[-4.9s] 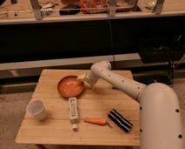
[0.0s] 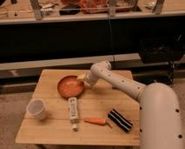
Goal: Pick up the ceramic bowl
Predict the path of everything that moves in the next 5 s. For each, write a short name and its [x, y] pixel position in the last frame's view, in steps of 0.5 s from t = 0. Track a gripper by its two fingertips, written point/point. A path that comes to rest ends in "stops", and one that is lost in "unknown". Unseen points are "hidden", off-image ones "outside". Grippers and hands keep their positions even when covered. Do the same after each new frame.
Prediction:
orange ceramic bowl: [71, 87] [71, 87] [71, 87] [71, 87] [72, 87] [72, 85] [72, 84] [72, 82] [72, 81] [71, 80] [70, 79]
robot's right gripper: [90, 90]/[77, 82] [90, 90]/[77, 82] [90, 90]/[77, 82] [89, 90]/[78, 84] [86, 89]/[80, 85] [84, 88]/[81, 86] [83, 87]/[82, 87] [83, 87]/[82, 86] [82, 85]/[82, 85] [82, 84]/[81, 83] [81, 83]/[80, 82]

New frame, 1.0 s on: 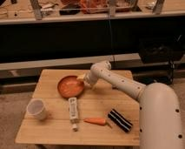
orange ceramic bowl: [71, 87] [71, 87] [72, 87] [72, 85] [72, 84] [72, 82] [72, 81] [71, 80] [70, 79] [69, 77] [68, 76]
robot's right gripper: [90, 90]/[77, 82] [89, 90]/[78, 84] [86, 89]/[80, 85] [84, 88]/[81, 86] [83, 87]/[82, 87] [83, 87]/[82, 86] [82, 85]/[82, 85] [82, 84]/[81, 83] [81, 83]/[80, 82] [81, 81]/[80, 81] [80, 80]/[79, 80]

